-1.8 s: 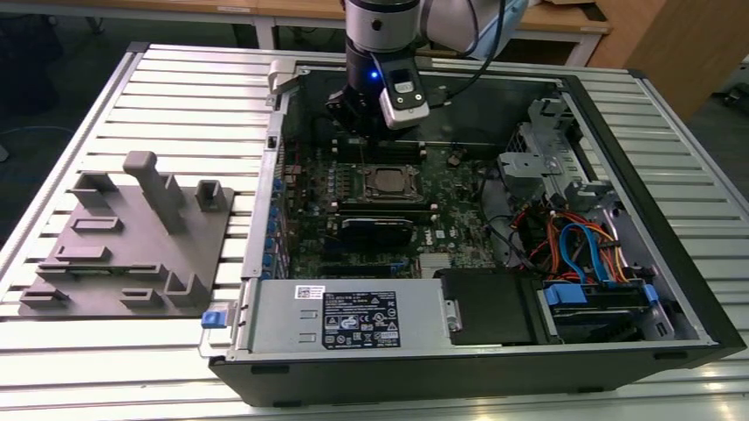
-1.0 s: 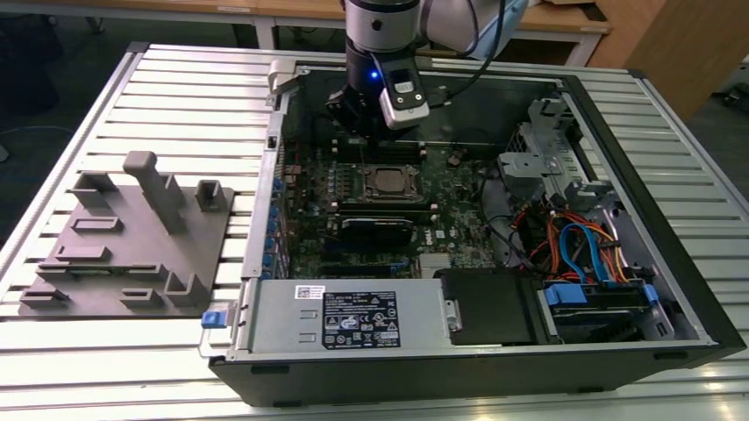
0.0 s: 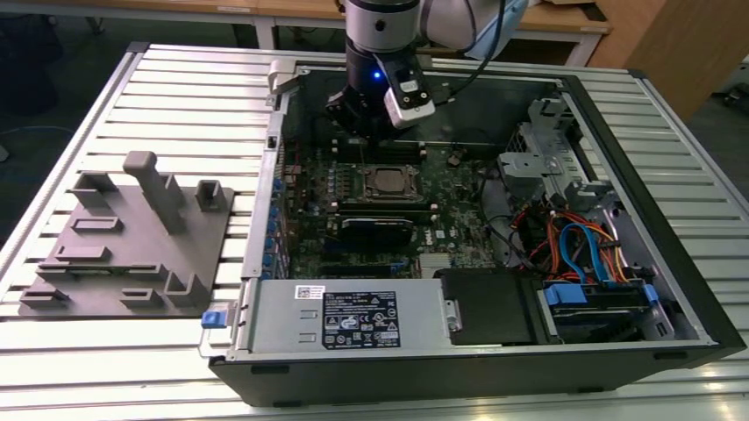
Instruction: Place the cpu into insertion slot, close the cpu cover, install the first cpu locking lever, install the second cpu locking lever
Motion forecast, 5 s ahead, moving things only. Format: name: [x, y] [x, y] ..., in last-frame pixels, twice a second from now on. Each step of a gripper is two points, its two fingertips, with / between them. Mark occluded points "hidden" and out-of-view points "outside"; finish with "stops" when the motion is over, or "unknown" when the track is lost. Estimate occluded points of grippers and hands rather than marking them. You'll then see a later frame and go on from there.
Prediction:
gripper: [372, 163]/[372, 163] [372, 163]/[372, 163] [372, 163]/[372, 163] [372, 163]/[372, 163] [366, 162]/[366, 162] [361, 162]/[361, 162] [360, 162]/[360, 162] [360, 162]/[360, 162] [358, 161]/[358, 161] [354, 159]/[354, 159] [352, 157]/[352, 157]

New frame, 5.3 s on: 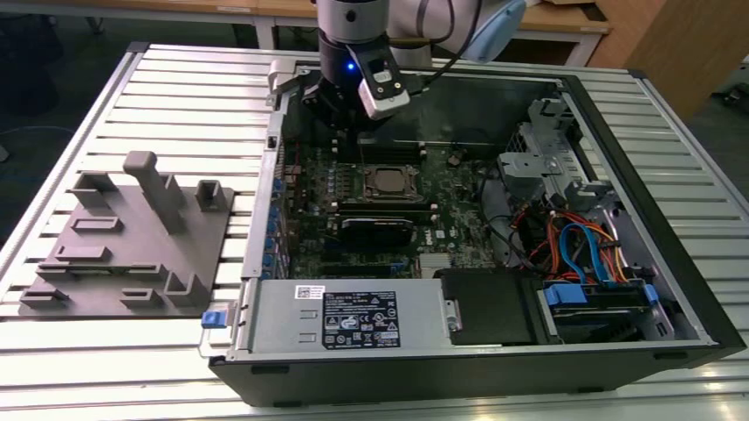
thin metal cpu locking lever: [362, 150] [362, 150] [362, 150] [362, 150] [362, 150] [362, 150] [362, 149] [364, 149] [370, 150] [376, 152] [382, 154]
gripper: [352, 155]/[352, 155] [352, 155]/[352, 155] [352, 156]/[352, 156] [351, 155]/[351, 155] [351, 153]/[351, 153] [351, 148]/[351, 148] [352, 147]/[352, 147] [358, 147]/[358, 147] [362, 147]/[362, 147] stops

